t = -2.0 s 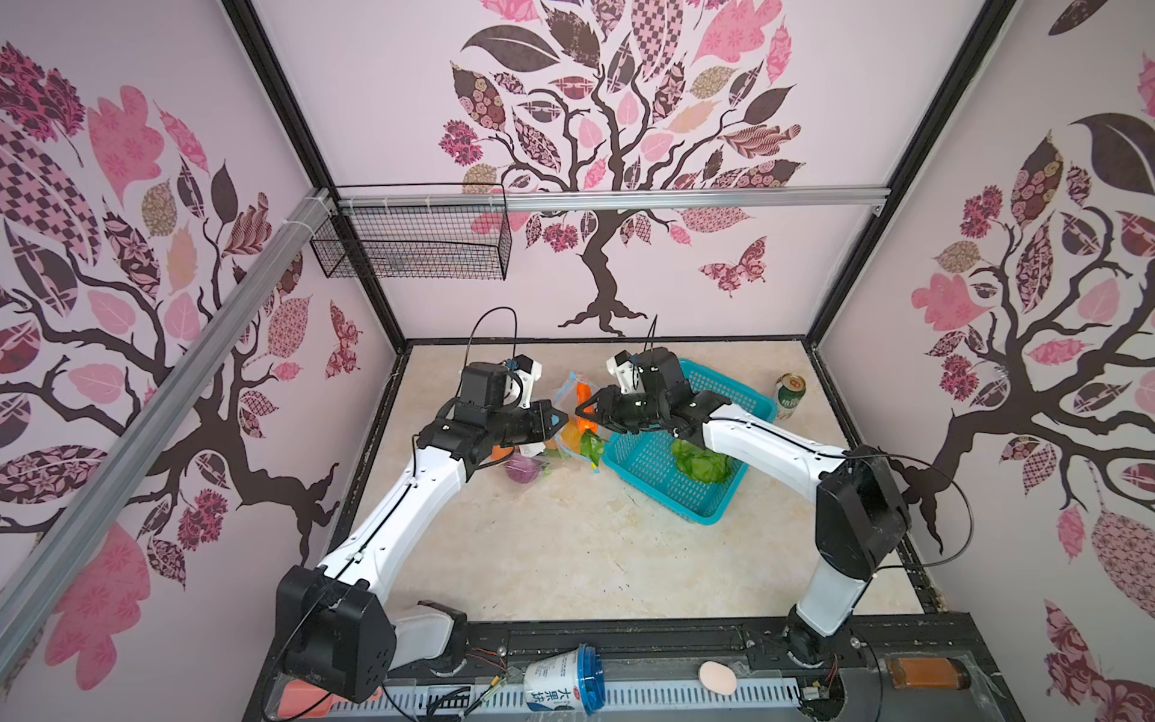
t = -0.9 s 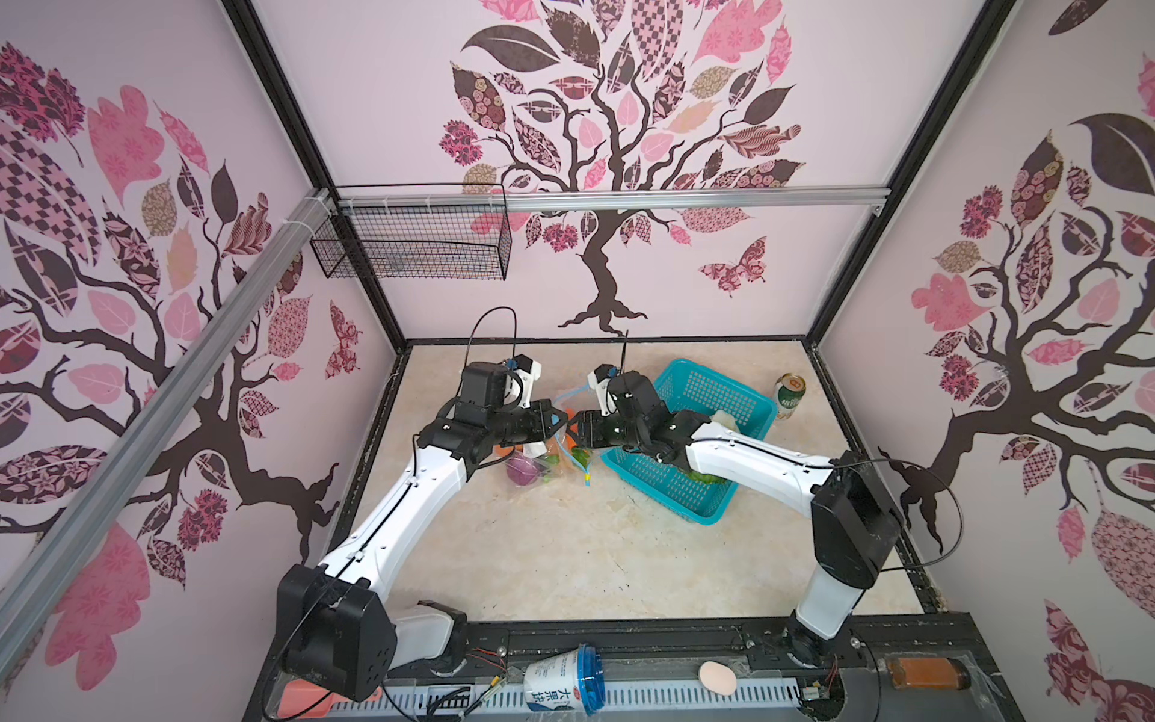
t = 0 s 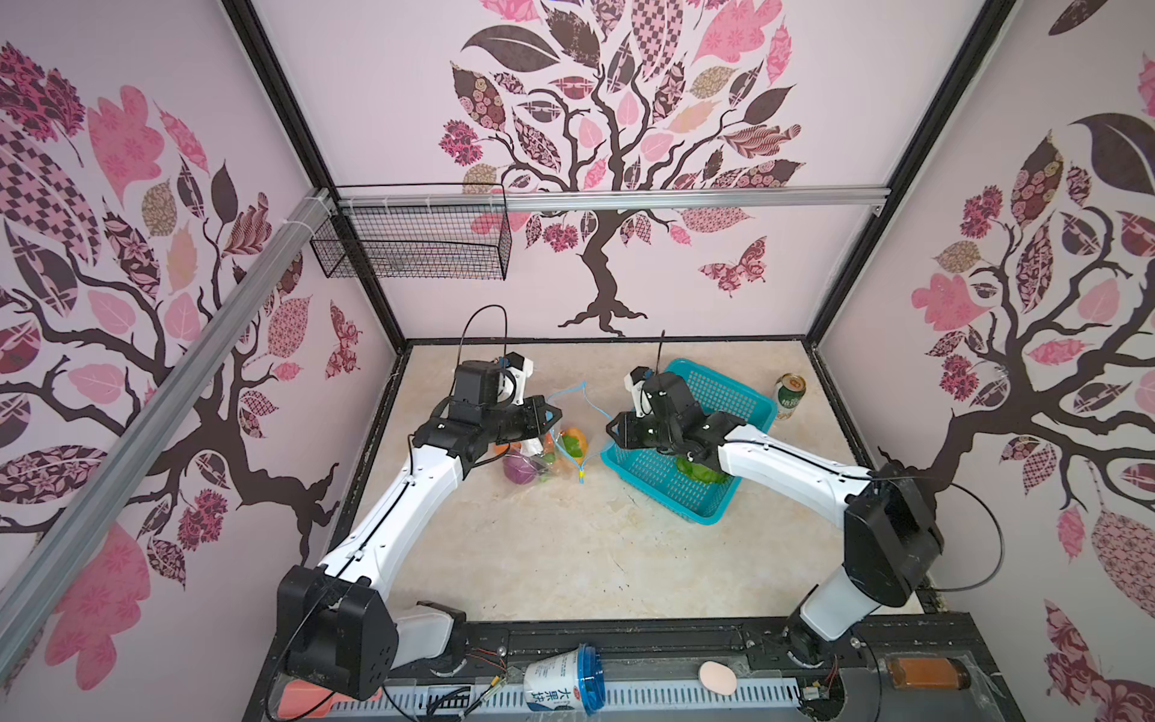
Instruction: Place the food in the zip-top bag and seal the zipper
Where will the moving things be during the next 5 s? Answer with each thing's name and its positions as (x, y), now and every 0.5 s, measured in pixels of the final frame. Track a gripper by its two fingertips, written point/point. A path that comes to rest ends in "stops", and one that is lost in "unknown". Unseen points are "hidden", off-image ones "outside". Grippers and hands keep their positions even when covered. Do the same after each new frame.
clear zip-top bag: (550, 439) (554, 433) (546, 423) (558, 420) (565, 422) (558, 432) (556, 444) (570, 441) stops
orange carrot with green top: (567, 440) (567, 437) (543, 428) (558, 425) (559, 435) (546, 450) (549, 459) (569, 444) (576, 434) stops
purple onion: (520, 467) (525, 466) (512, 471) (552, 475) (567, 479) (544, 486) (531, 492) (545, 487) stops
round orange vegetable: (503, 446) (511, 444) (497, 445) (534, 448) (551, 451) (531, 457) (517, 463) (529, 460) (534, 455) stops
yellow potato: (572, 442) (572, 439) (550, 449) (566, 453) (580, 456) (572, 468) (567, 477) (576, 470) stops
robot's left gripper: (560, 414)/(560, 414) (550, 411)/(551, 411) (528, 367)/(529, 367) (532, 399)/(533, 399) (532, 400)/(533, 400) (538, 392)/(539, 392) (546, 408)/(547, 408) (557, 409)/(558, 409) (555, 408)/(555, 408) stops
robot's right gripper: (607, 428)/(618, 428) (601, 417)/(602, 417) (591, 385)/(591, 384) (587, 400)/(587, 400) (581, 405)/(581, 405) (592, 418)/(593, 418) (596, 412)/(625, 410) (650, 391)/(691, 389) (649, 398)/(682, 401) (629, 384)/(660, 385) (711, 375)/(754, 385)

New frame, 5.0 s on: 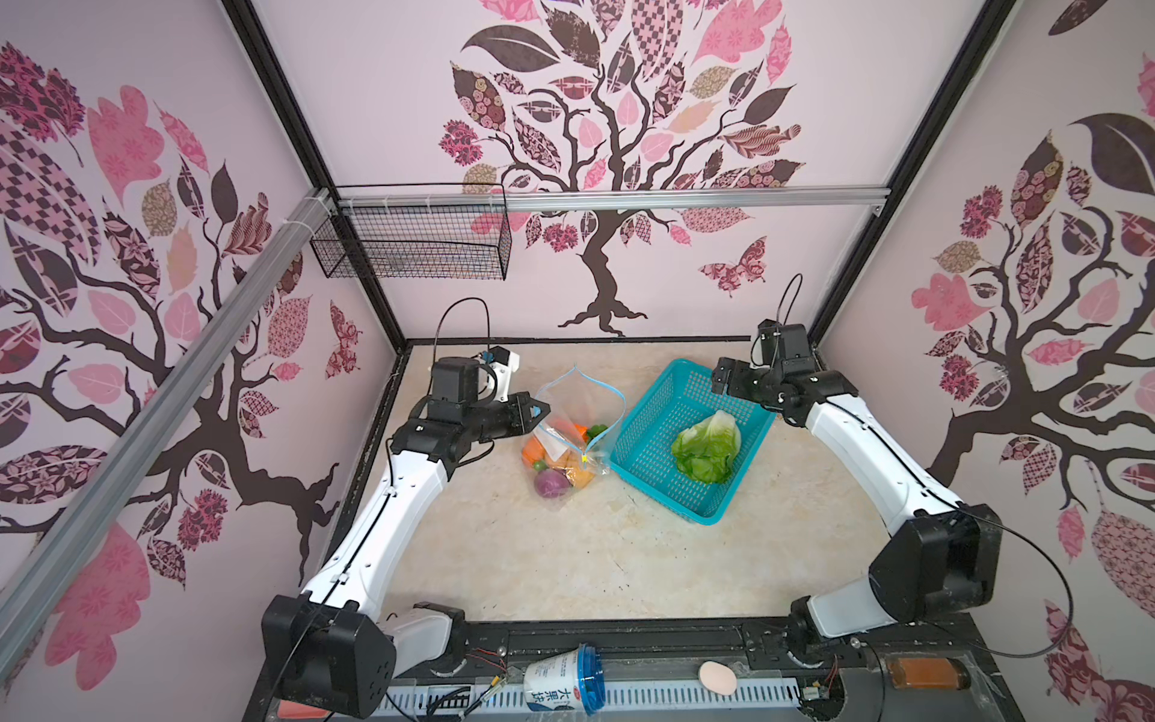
napa cabbage: (706, 449) (704, 451) (695, 454) (690, 462) stops
robot's right gripper: (711, 375)/(754, 385) (700, 416)/(741, 423) (673, 425)/(713, 431) (668, 443)/(709, 438) (672, 445)/(714, 437) (658, 447)/(700, 435) (656, 451)/(696, 437) (667, 450)/(701, 435) (677, 444)/(694, 437) (675, 422)/(715, 414) (678, 442)/(720, 439)

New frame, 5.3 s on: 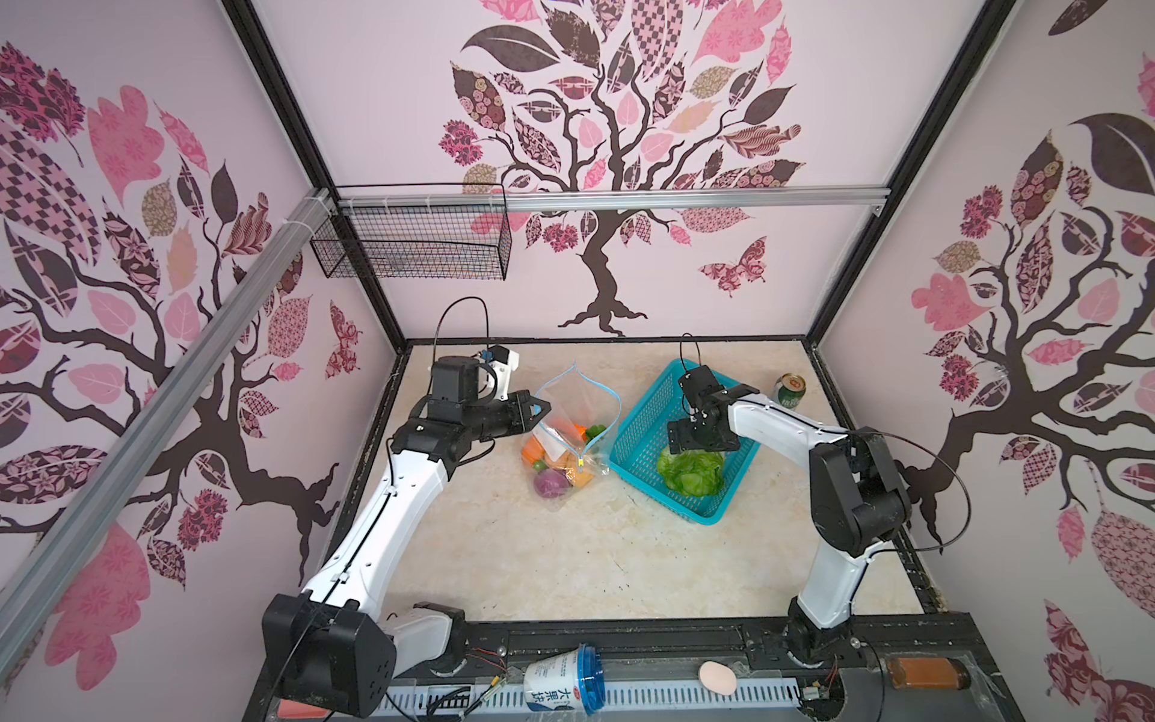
clear zip-top bag: (572, 433) (572, 433) (572, 433) (572, 433) (571, 434) (568, 438) (565, 442) (559, 446) stops
napa cabbage: (689, 464) (684, 462) (675, 430) (671, 378) (606, 369) (576, 378) (576, 378) (574, 369) (569, 374) (571, 392) (578, 392)
robot's right gripper: (673, 447)/(715, 445) (685, 446)/(704, 446) (681, 412)/(701, 412) (670, 358)/(691, 354) (596, 357)/(613, 343) (565, 373)/(581, 360) (571, 364)/(590, 358) (567, 355)/(587, 354) (558, 356)/(578, 356) (571, 386)/(590, 385) (584, 390)/(604, 386)

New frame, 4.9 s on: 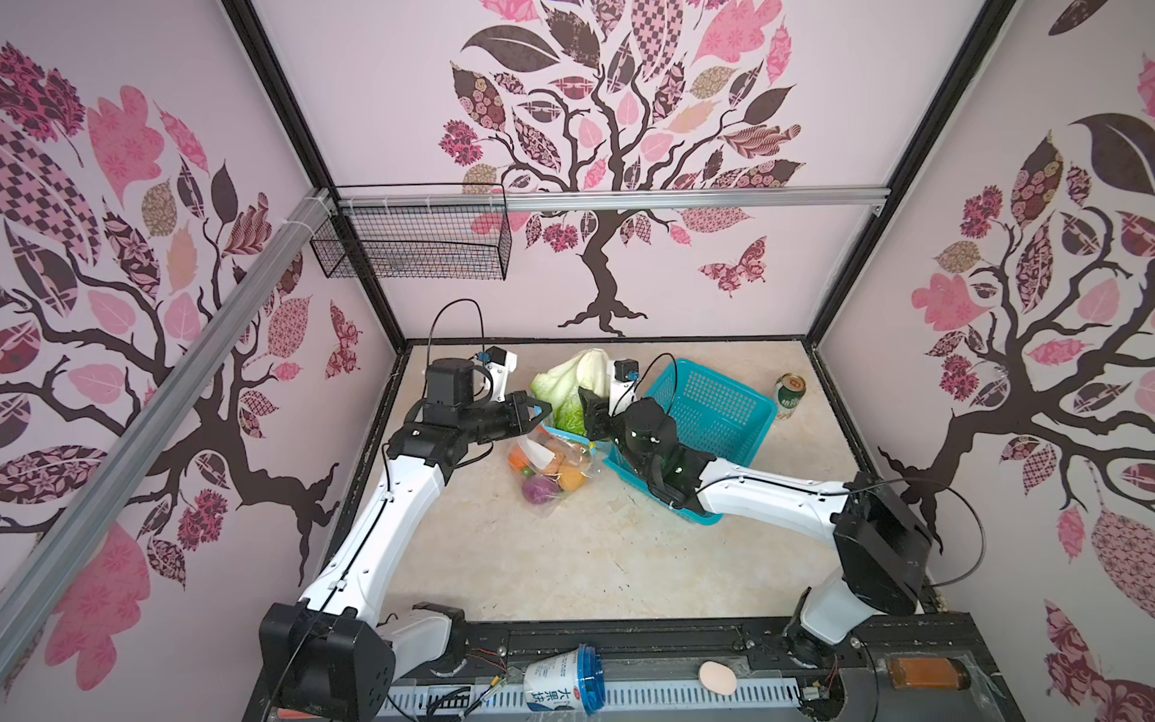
clear zip-top bag: (556, 451) (556, 451) (556, 451) (556, 451) (553, 451) (547, 451) (542, 458) (539, 470) (548, 478) (562, 479) (562, 471)
napa cabbage: (576, 392) (587, 395) (594, 397) (594, 395) (587, 389) (575, 382) (568, 387) (562, 409) (574, 422) (590, 426) (592, 420)
orange carrot with green top: (558, 442) (558, 446) (558, 446) (558, 446) (553, 444) (546, 440) (534, 448) (520, 467) (523, 474) (537, 476) (538, 470)
purple onion: (540, 487) (536, 487) (536, 487) (536, 487) (535, 490) (533, 495) (536, 504) (537, 519) (541, 529) (553, 532) (554, 522)
round orange vegetable: (520, 458) (522, 457) (522, 457) (522, 457) (517, 461) (509, 468) (503, 484) (502, 497) (510, 499) (524, 500) (524, 492)
yellow potato: (570, 475) (570, 478) (570, 478) (570, 478) (568, 476) (563, 471) (559, 473) (559, 487) (568, 499) (581, 504) (580, 494)
robot's left gripper: (550, 408)/(550, 408) (550, 408)/(550, 408) (551, 409)/(551, 408) (551, 408)/(552, 408) (550, 407)/(550, 406) (553, 402)/(553, 402) (562, 405)/(562, 405) (552, 403)/(552, 403) (570, 408)/(570, 407) stops
robot's right gripper: (579, 389)/(598, 385) (595, 386)/(615, 383) (605, 388)/(624, 384) (607, 381)/(625, 376) (601, 384)/(617, 372) (556, 378)/(574, 368) (558, 376)/(578, 374) (550, 409)/(578, 402) (563, 413)/(592, 402) (574, 425)/(610, 410) (597, 403)/(628, 387)

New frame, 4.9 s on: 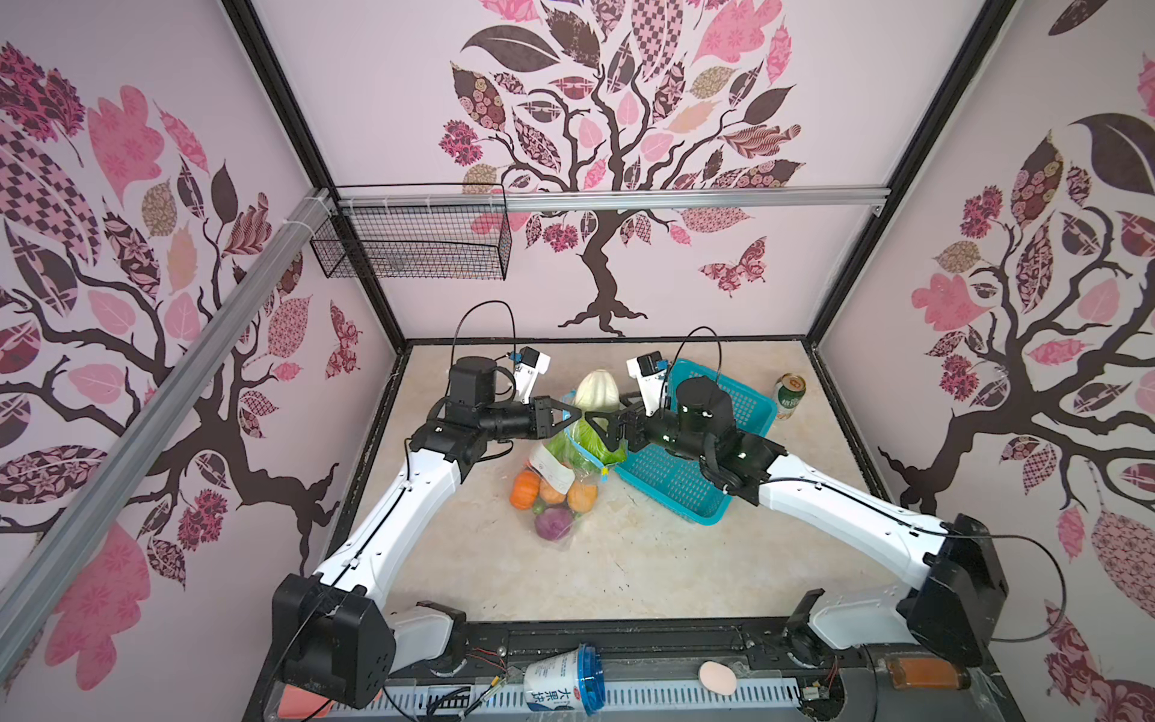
napa cabbage: (594, 421) (587, 417) (582, 417) (590, 420) (607, 431) stops
purple onion: (554, 522) (554, 522) (554, 522) (546, 514) (537, 490) (529, 482) stops
round orange vegetable: (525, 491) (522, 495) (520, 496) (521, 479) (531, 453) stops
robot's left gripper: (580, 414)/(580, 414) (573, 410)/(573, 410) (574, 411)/(574, 411) (586, 412)/(586, 412) (604, 416)/(604, 416) (603, 423)/(604, 423) stops
robot's right gripper: (585, 416)/(618, 399) (638, 381)/(668, 379) (608, 410)/(629, 410) (605, 425)/(622, 422) (617, 445)/(634, 442) (624, 446)/(643, 445) (643, 445)/(656, 446) (640, 447)/(649, 450) (627, 437)/(636, 440) (638, 436)/(648, 439) (629, 444)/(639, 448)

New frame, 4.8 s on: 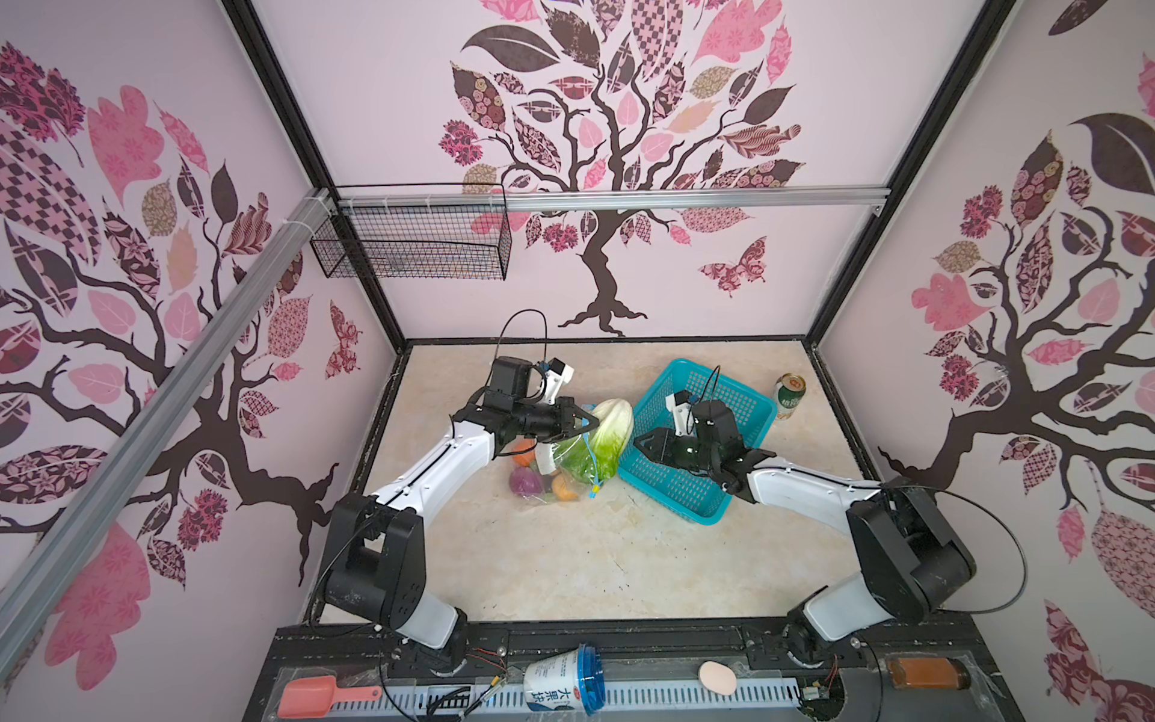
clear zip-top bag: (559, 455) (559, 455) (558, 456) (557, 456) (556, 457) (558, 456) (559, 456) (563, 453) (571, 445) (577, 437) (583, 429)
napa cabbage: (605, 440) (603, 439) (603, 441) (604, 444) (604, 446) (604, 444) (605, 441) (603, 432) (599, 416) (592, 413) (586, 410)
purple onion: (525, 482) (523, 482) (522, 478) (521, 475) (521, 475) (525, 478) (526, 481) (533, 486) (550, 489) (564, 491) (577, 492)
round orange vegetable: (525, 451) (523, 451) (523, 451) (523, 450) (523, 451) (522, 453) (523, 454) (527, 458) (536, 463) (545, 463) (552, 464)
yellow potato: (565, 487) (563, 487) (560, 487) (558, 486) (555, 486) (556, 487) (559, 486) (568, 483) (582, 476) (587, 475) (591, 475)
robot's left gripper: (597, 424)/(598, 424) (598, 424)/(598, 424) (604, 424)/(604, 423) (607, 428)/(608, 428) (608, 430)/(608, 430) (602, 428)/(602, 427) (604, 427)/(605, 427) (593, 417)/(593, 417) (582, 411)/(583, 410) (573, 405)/(573, 405) (566, 395)/(566, 395)
robot's right gripper: (633, 441)/(644, 445) (616, 444)/(626, 447) (621, 444)/(631, 447) (622, 453)/(629, 457) (614, 461)/(621, 464) (613, 452)/(618, 456) (617, 450)/(617, 451) (623, 426)/(623, 426) (626, 400)/(626, 400) (623, 382)/(624, 382) (618, 371)/(618, 371)

